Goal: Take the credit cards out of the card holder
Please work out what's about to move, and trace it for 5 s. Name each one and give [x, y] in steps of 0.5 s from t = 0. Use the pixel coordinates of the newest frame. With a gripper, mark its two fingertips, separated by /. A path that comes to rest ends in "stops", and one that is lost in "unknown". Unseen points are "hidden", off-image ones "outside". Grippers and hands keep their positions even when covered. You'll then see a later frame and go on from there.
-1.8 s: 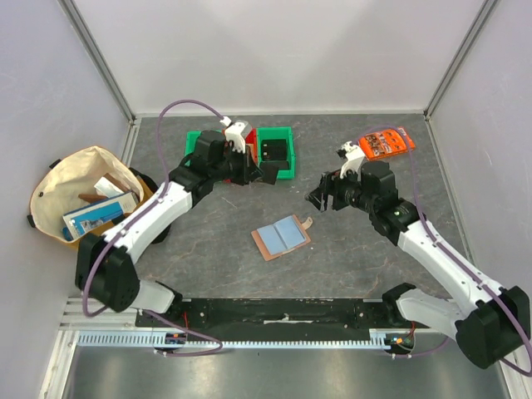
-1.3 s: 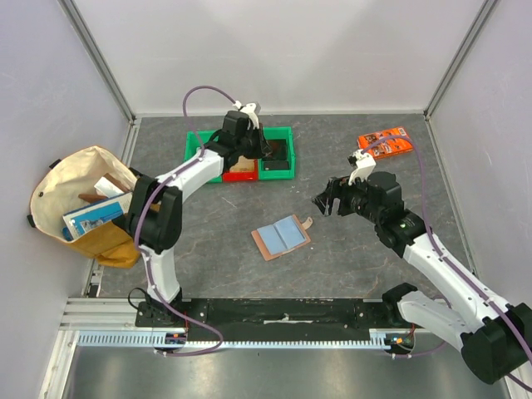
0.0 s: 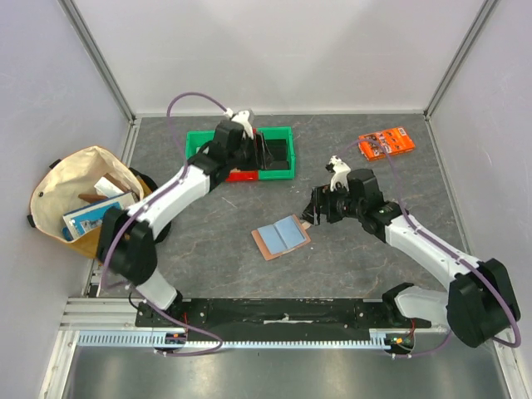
robot's left gripper: [260, 162]/[274, 161] [269, 238]/[273, 238] [267, 247]/[267, 247] [265, 250]/[265, 250] [265, 249]/[265, 249] [255, 240]/[256, 240] [271, 224]/[273, 224] [273, 232]/[281, 229] [276, 239]/[281, 236] [279, 239]/[279, 239] [277, 240]/[277, 240]
robot's right gripper: [300, 216]/[318, 210] [286, 225]/[301, 220] [286, 233]/[299, 229] [286, 235]/[296, 233] [273, 243]/[282, 240] [263, 246]/[273, 240] [276, 229]/[285, 225] [287, 228]/[294, 226] [290, 232]/[294, 231] stops

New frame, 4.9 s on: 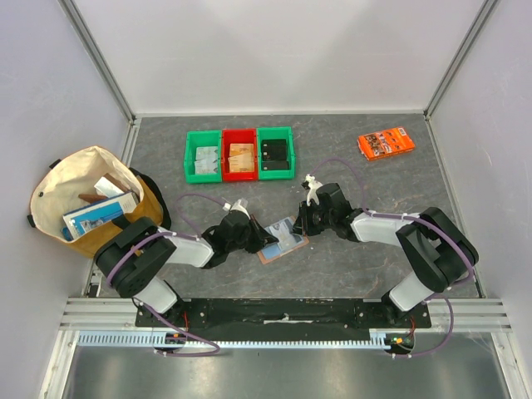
white credit card: [285, 235] [284, 236] [283, 236] [280, 237] [276, 238] [270, 240] [265, 241] [273, 242] [281, 242] [279, 229] [270, 210]
robot's left gripper: [277, 240]/[277, 240] [276, 240]/[276, 240] [276, 240]/[276, 240] [273, 241]/[273, 241] [270, 243]/[270, 243] [260, 249]/[260, 249] [261, 245]/[261, 245] [273, 246]/[273, 246] [277, 244]/[277, 244] [245, 209]/[260, 214] [252, 210]/[262, 211]
robot's right gripper: [292, 231]/[293, 231] [291, 233]/[292, 233] [291, 233]/[291, 233] [292, 232]/[292, 232] [293, 232]/[293, 232] [298, 229]/[298, 229] [288, 223]/[297, 218] [282, 228]/[286, 216] [282, 238]/[282, 238] [277, 212]/[277, 212] [273, 199]/[273, 199]

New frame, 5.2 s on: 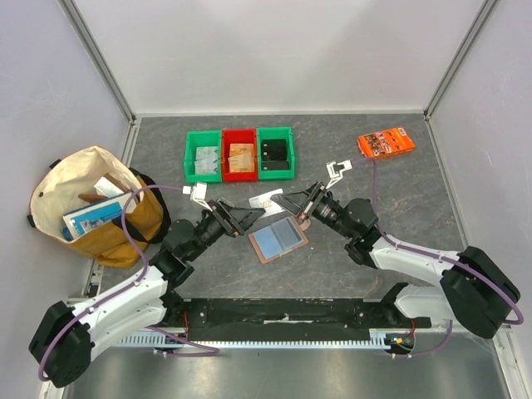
white credit card: [267, 202] [264, 196] [225, 168] [208, 158] stops
robot's left gripper: [255, 209]/[263, 209] [259, 205]/[259, 205] [222, 170]/[222, 170] [197, 151]/[197, 151] [205, 156]/[205, 156] [202, 157]/[208, 156] [196, 150]/[210, 148] [225, 156]/[244, 154] [258, 241]/[269, 242] [267, 249]/[270, 249] [265, 252]/[265, 252]
robot's right gripper: [272, 196]/[272, 196] [274, 196]/[277, 197] [288, 199]/[304, 195] [292, 210]/[311, 202] [290, 213]/[309, 204] [290, 217]/[308, 208] [290, 218]/[309, 209] [287, 222]/[306, 214] [281, 230]/[296, 225] [284, 236]/[296, 232] [282, 239]/[292, 236]

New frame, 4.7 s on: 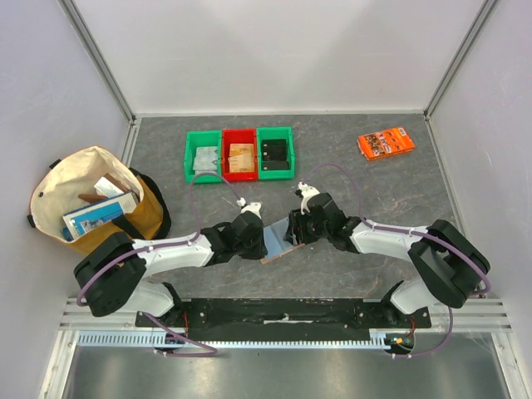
brown card holder with blue sleeves: [278, 239] [278, 239] [278, 239] [278, 239] [278, 240] [278, 240] [278, 240] [275, 241] [272, 241] [268, 242] [262, 241]
robot's left gripper: [265, 251]/[266, 251] [266, 252]/[266, 252] [256, 254]/[256, 254] [253, 245]/[255, 244] [266, 245]/[268, 244] [265, 248]/[266, 248] [266, 248]/[267, 248] [266, 248]/[268, 248] [266, 248]/[268, 248] [261, 250]/[262, 250] [251, 250]/[253, 250]
robot's right gripper: [285, 238]/[296, 234] [277, 241]/[286, 238] [256, 248]/[264, 244] [259, 237]/[274, 229] [282, 235]/[300, 229] [284, 240]/[301, 234] [283, 241]/[300, 235] [281, 241]/[299, 234] [277, 240]/[295, 233] [265, 246]/[280, 238] [253, 248]/[267, 239]

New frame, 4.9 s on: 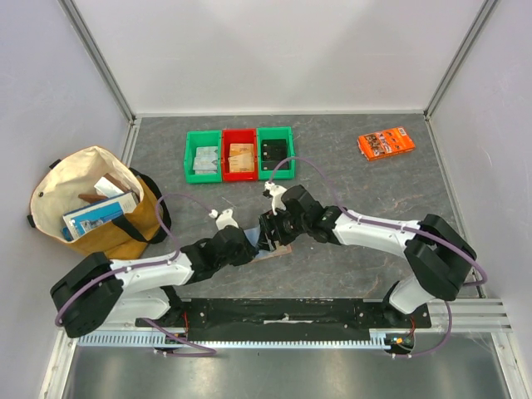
brown card holder with blue sleeves: [264, 241] [256, 240] stops
robot's left gripper: [256, 251]/[257, 250] [247, 251]/[249, 250] [241, 252]/[250, 248] [233, 253]/[245, 248] [232, 251]/[241, 246] [234, 249]/[243, 244] [231, 239]/[238, 236] [233, 235]/[236, 234] [235, 241]/[236, 240] stops
robot's right gripper: [257, 247]/[271, 239] [245, 246]/[259, 237] [239, 244]/[254, 234] [233, 246]/[248, 236] [239, 242]/[255, 233] [255, 232]/[274, 224] [253, 230]/[270, 223] [248, 233]/[260, 231] [245, 234]/[255, 235] [252, 238]/[253, 238] [261, 238]/[261, 238]

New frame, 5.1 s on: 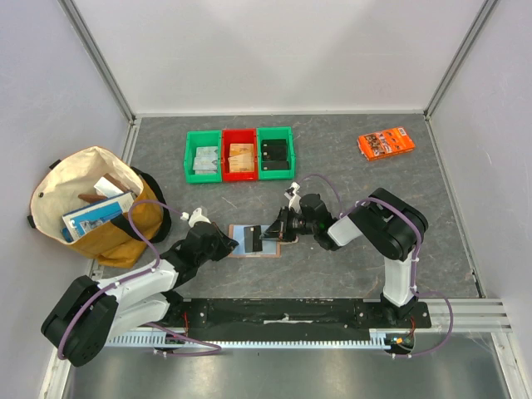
brown card holder with blue sleeves: [254, 241] [254, 241] [256, 241] [268, 238] stops
black credit card: [253, 239] [253, 239] [257, 237] [278, 226] [290, 223] [290, 232] [289, 237] [288, 238] [272, 196] [266, 163] [274, 150]
robot's left gripper: [236, 243]/[236, 243] [238, 244]/[238, 244] [238, 245]/[238, 245] [239, 230]/[252, 227] [260, 206]/[271, 223] [278, 217]/[277, 236] [287, 225]/[287, 237] [286, 232]/[286, 232] [270, 191]/[270, 191] [265, 160]/[265, 160] [274, 147]/[274, 147]
robot's right gripper: [261, 238]/[261, 238] [256, 236]/[260, 238] [262, 236]/[262, 236] [282, 225]/[282, 225] [294, 221]/[294, 221] [292, 232]/[292, 232] [291, 235]/[291, 235] [290, 234]/[290, 234] [294, 223]/[307, 204] [300, 213]/[320, 197] [302, 214]/[323, 198]

